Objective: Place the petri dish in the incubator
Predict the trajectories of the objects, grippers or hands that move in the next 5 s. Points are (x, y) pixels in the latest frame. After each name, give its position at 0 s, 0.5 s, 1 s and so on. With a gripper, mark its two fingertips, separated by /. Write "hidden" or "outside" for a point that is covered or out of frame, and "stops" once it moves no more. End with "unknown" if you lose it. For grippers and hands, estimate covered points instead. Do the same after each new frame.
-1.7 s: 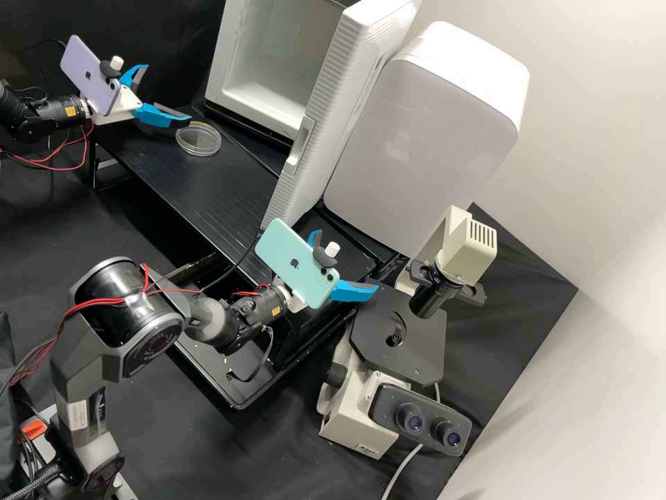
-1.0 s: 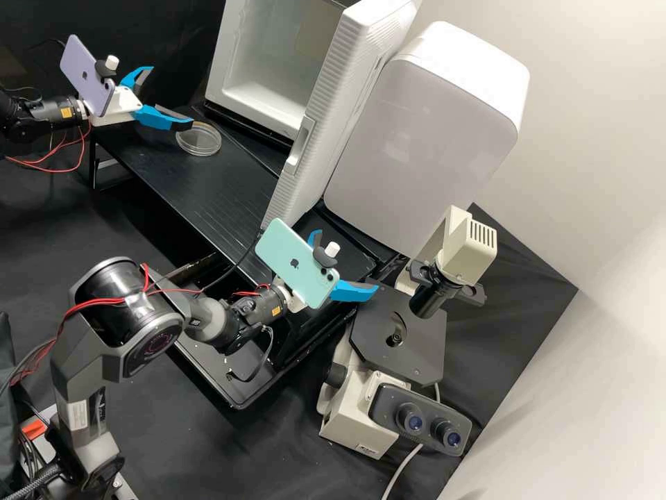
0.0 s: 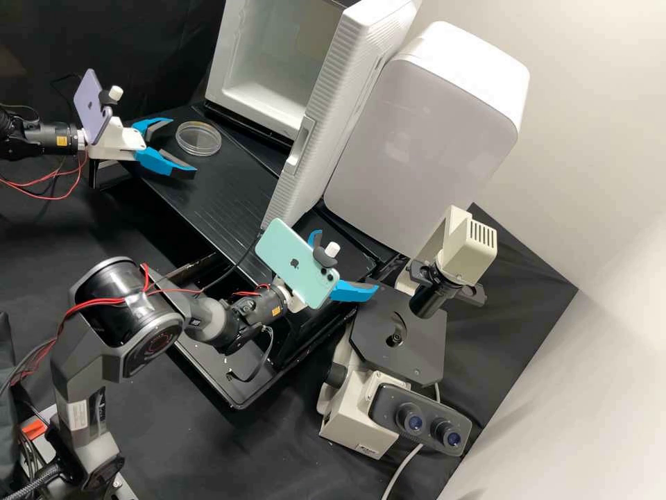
left gripper: (173, 121)/(197, 171) (177, 123)/(201, 172) (181, 125)/(205, 172) (185, 120)/(211, 167) (190, 104)/(221, 153) (189, 112)/(222, 159) (188, 119)/(217, 164) (191, 118)/(220, 165) (195, 116)/(225, 165) (198, 116)/(229, 165) (200, 116)/(231, 164)

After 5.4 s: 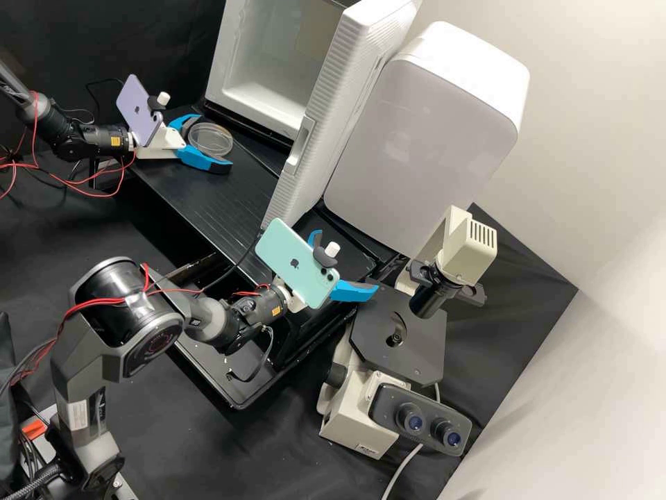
clear petri dish: (210, 140) (210, 140) (210, 140) (210, 140) (210, 140) (210, 140) (210, 140) (210, 139) (209, 139) (210, 136) (212, 125)
left gripper: (201, 116)/(232, 164) (200, 114)/(232, 161) (200, 114)/(232, 161) (200, 114)/(232, 161) (200, 114)/(232, 161) (201, 114)/(232, 160) (203, 116)/(232, 158) (203, 116)/(231, 156) (204, 116)/(230, 154) (205, 114)/(229, 150) (209, 102)/(230, 140)

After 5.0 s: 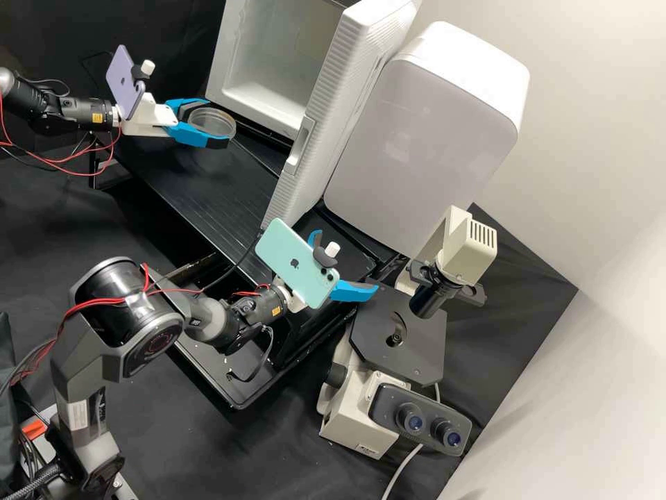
clear petri dish: (212, 125) (221, 105) (253, 92) (270, 94) (283, 99) (289, 103) stops
left gripper: (209, 102)/(230, 140) (220, 82)/(238, 121) (248, 70)/(273, 105) (263, 74)/(293, 104) (273, 80)/(305, 107) (281, 84)/(311, 113) stops

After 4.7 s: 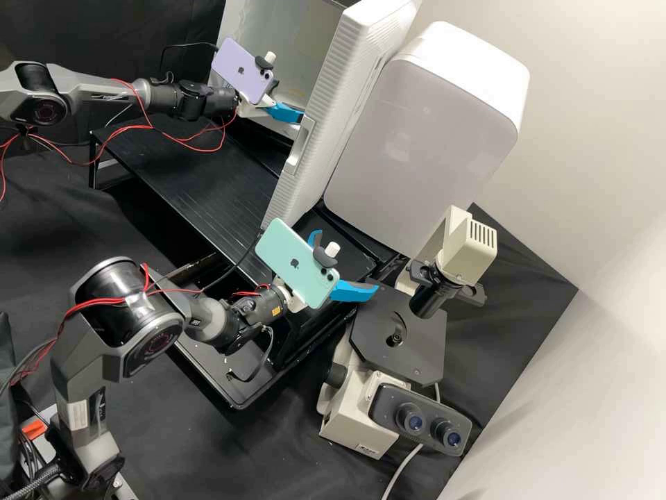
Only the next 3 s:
left gripper: (279, 81)/(310, 116) (279, 81)/(310, 116) (278, 79)/(310, 116) (274, 76)/(307, 117) (269, 73)/(303, 118) (257, 73)/(293, 122) (242, 75)/(281, 127)

